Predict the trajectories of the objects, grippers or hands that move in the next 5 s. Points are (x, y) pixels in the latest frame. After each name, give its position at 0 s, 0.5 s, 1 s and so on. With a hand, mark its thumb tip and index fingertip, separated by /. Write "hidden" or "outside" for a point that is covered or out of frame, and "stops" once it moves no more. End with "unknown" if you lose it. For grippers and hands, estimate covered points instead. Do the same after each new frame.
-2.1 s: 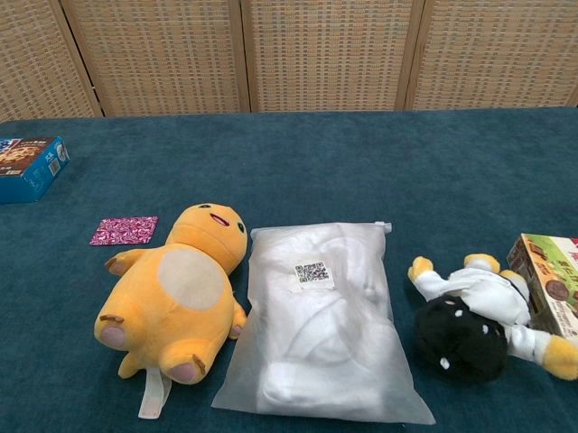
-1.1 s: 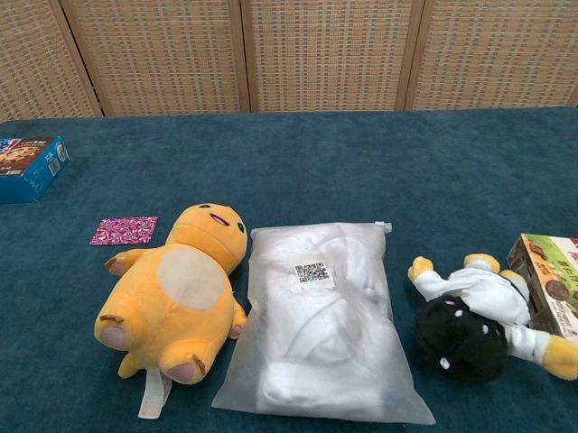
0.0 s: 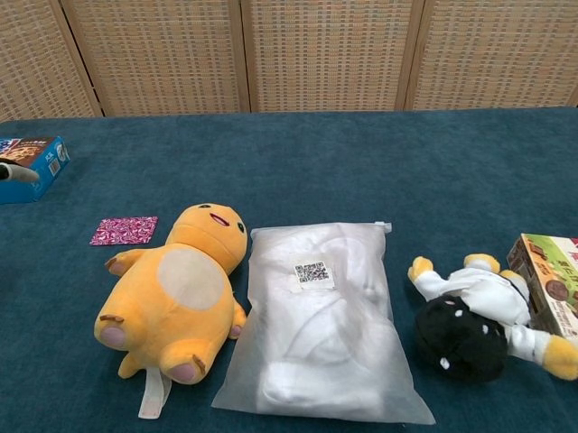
pink patterned playing card: (124, 231) (124, 231) (124, 231) (124, 231) (121, 231) (101, 231) (62, 235) (32, 237) stops
pink patterned playing card: hidden hidden hidden hidden hidden (115, 231) (101, 232) stops
five-fingered robot hand: (0, 233)/(38, 178) (26, 244)/(78, 202) (62, 240)/(106, 213) (89, 247)/(127, 221) (102, 254)/(138, 227) (81, 260)/(118, 232) (33, 264)/(74, 234) (0, 260)/(37, 227) (39, 244)/(82, 212) (79, 250)/(117, 223) (88, 258)/(124, 229)

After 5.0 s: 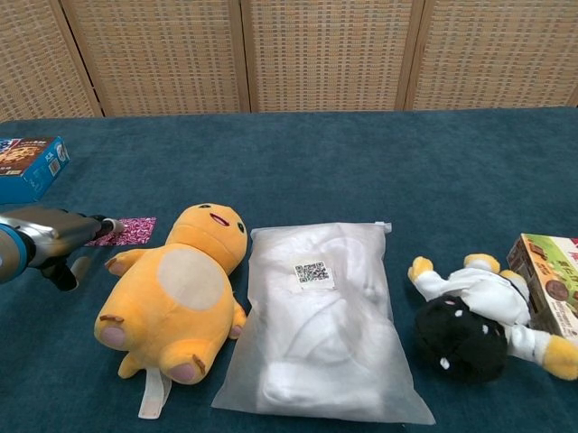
pink patterned playing card: (101, 233) (72, 248) (66, 262) stops
five-fingered robot hand: (88, 258)/(124, 229) (57, 276)/(99, 244) (46, 293)/(94, 258) (51, 298)/(100, 262) (58, 286)/(106, 238) (91, 244)/(126, 166) (114, 222)/(135, 170) (122, 233)/(138, 186) (123, 242)/(137, 196) (123, 244)/(134, 204) (122, 246)/(132, 210)

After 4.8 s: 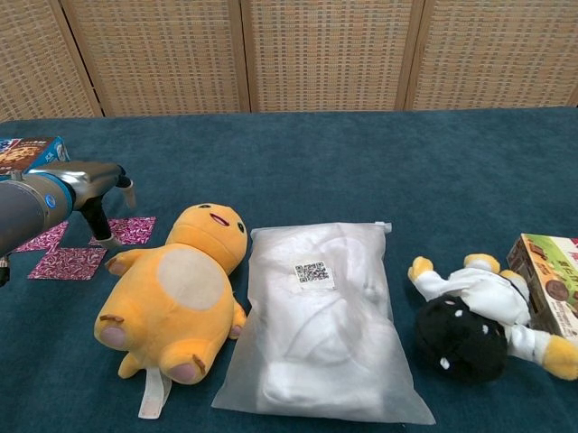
pink patterned playing card: (123, 231) (123, 231) (123, 231) (123, 231) (123, 231) (123, 231) (121, 232) (117, 229) (111, 216) (72, 204) (35, 212)
five-fingered robot hand: (122, 245)/(133, 208) (122, 246)/(131, 211) (122, 248)/(130, 214) (123, 249)/(130, 216) (124, 250)/(129, 217) (123, 249)/(128, 217) (121, 248)/(126, 218) (117, 244)/(122, 216) (105, 228)/(113, 204) (64, 217)/(73, 193) (25, 224)/(34, 200)

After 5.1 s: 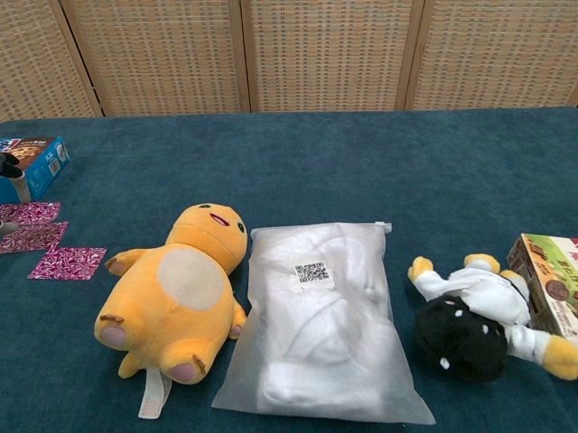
pink patterned playing card: (27, 214) (28, 225) (21, 228) (20, 226) (21, 230) (23, 238) stops
five-fingered robot hand: (18, 226)/(26, 202) (22, 239)/(30, 211) (14, 243)/(20, 215) (15, 243)/(20, 212) (15, 243)/(22, 210) (18, 243)/(28, 209) (28, 249)/(42, 211) (38, 280)/(60, 235) (47, 280)/(67, 237) (54, 283)/(74, 241) (59, 283)/(80, 242)

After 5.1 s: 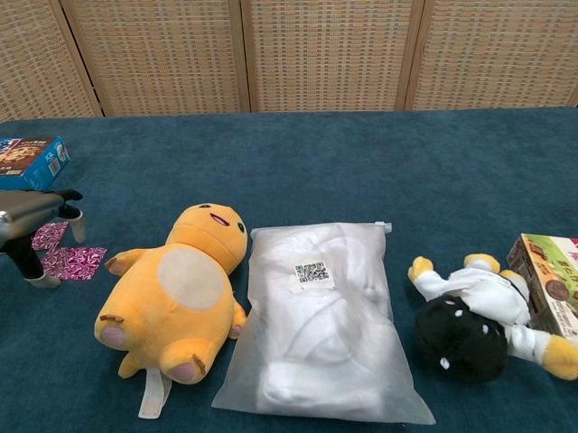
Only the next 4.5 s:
pink patterned playing card: (68, 263) (68, 263) (68, 264) (68, 264) (65, 244) (31, 221) (11, 217) (11, 219) (9, 230) (8, 241)
five-fingered robot hand: (60, 283)/(81, 243) (61, 283)/(82, 245) (61, 284)/(81, 248) (61, 284)/(80, 249) (60, 262)/(74, 230) (23, 237)/(36, 209) (7, 233)/(16, 205) (9, 237)/(17, 207) (8, 240)/(18, 203) (16, 228)/(33, 166)

